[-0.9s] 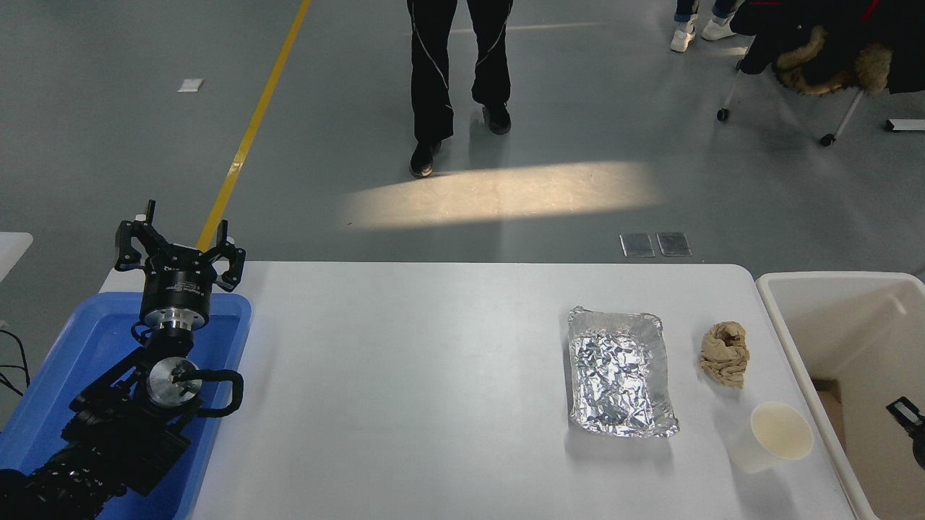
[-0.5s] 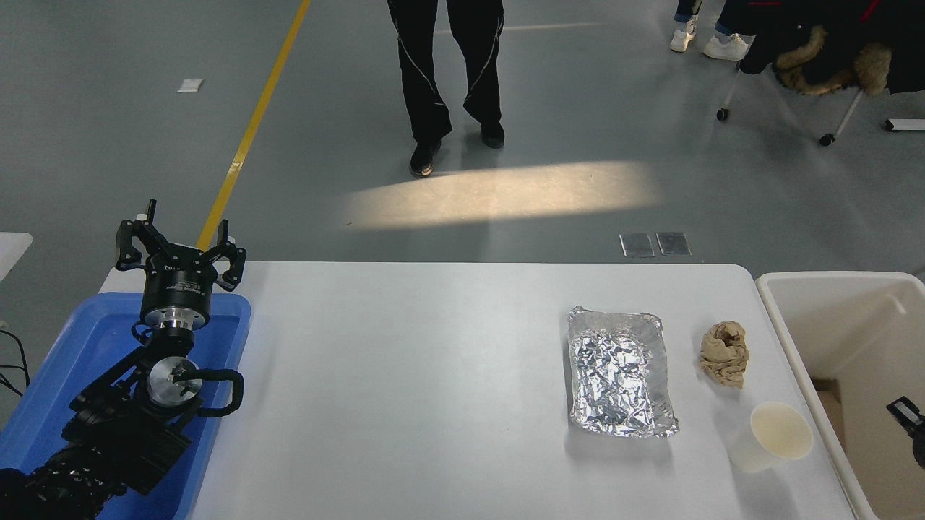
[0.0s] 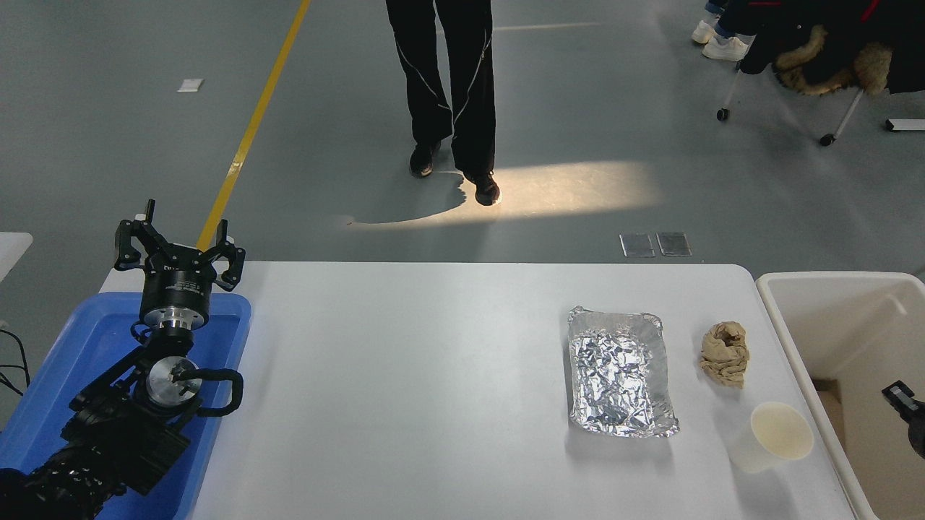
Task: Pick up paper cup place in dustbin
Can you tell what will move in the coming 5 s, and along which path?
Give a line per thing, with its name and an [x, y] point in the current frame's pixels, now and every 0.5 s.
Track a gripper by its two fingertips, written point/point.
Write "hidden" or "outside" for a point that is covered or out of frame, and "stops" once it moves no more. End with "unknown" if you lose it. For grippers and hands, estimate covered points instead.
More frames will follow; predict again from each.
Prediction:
white paper cup: [772, 438] [772, 438] [774, 439] [779, 444] [772, 438] [772, 438] [772, 438] [772, 438] [772, 438] [768, 439] [792, 423]
robot's right gripper: [885, 389]/outside [917, 318]/outside [846, 490]/outside [766, 219]/[847, 255] [743, 168]/[834, 205] [798, 180]/[886, 220] [842, 318]/[919, 360] [824, 413]/[895, 460] [804, 435]/[869, 481] [794, 464]/[794, 464] [814, 443]/[814, 443]

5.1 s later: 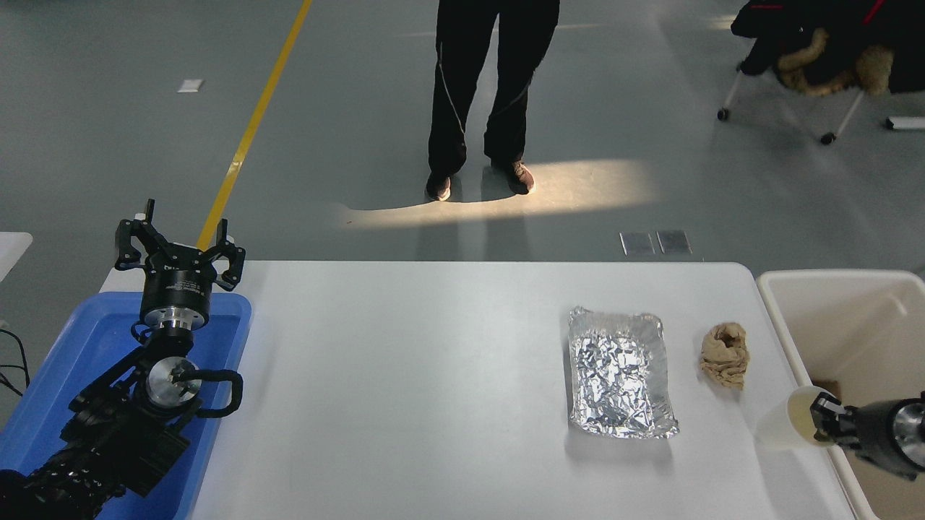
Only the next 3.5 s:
white paper cup: [798, 419] [798, 304] [799, 252] [855, 310] [897, 390] [900, 427] hidden hidden
robot's right gripper: [822, 433]/[822, 433] [824, 317]/[824, 317] [822, 260]/[822, 260] [885, 320]/[885, 320] outside [908, 426]/outside [898, 393]/outside [778, 269]/[836, 315]

